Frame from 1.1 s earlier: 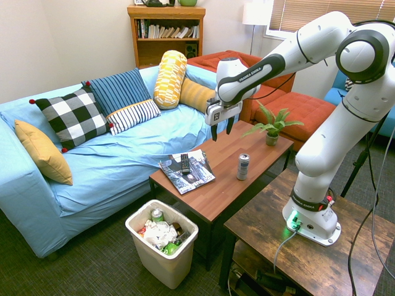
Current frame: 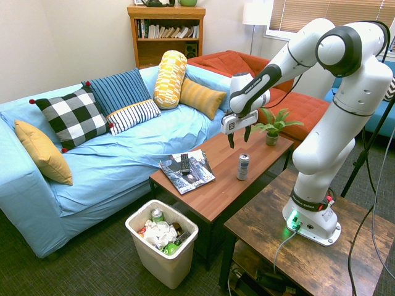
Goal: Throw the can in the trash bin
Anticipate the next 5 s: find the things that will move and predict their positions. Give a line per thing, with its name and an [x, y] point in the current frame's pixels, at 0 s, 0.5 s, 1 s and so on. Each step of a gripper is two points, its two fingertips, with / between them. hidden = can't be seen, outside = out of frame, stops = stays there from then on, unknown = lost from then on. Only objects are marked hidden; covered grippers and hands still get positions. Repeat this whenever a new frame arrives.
silver drink can: [243, 167] [243, 167] [243, 167] [243, 167] [243, 167] [239, 164] [233, 161] [227, 157] [194, 155] [173, 165] [164, 179]
robot gripper: [233, 148]/[246, 142] [236, 157]/[249, 151] [237, 163]/[251, 157] [237, 167]/[251, 161] [238, 170]/[251, 165] [234, 169]/[246, 164] [229, 165]/[240, 160] [224, 161]/[233, 157] [191, 159]/[199, 155] [170, 170]/[179, 165] [161, 184]/[170, 178]

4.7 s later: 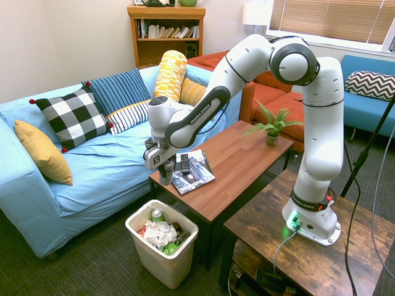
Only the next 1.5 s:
silver drink can: [167, 172] [161, 184] [156, 196] [151, 206]
robot gripper: [164, 178]/[173, 171] [159, 190]/[167, 183] [153, 202]/[162, 195] [149, 212]/[157, 204]

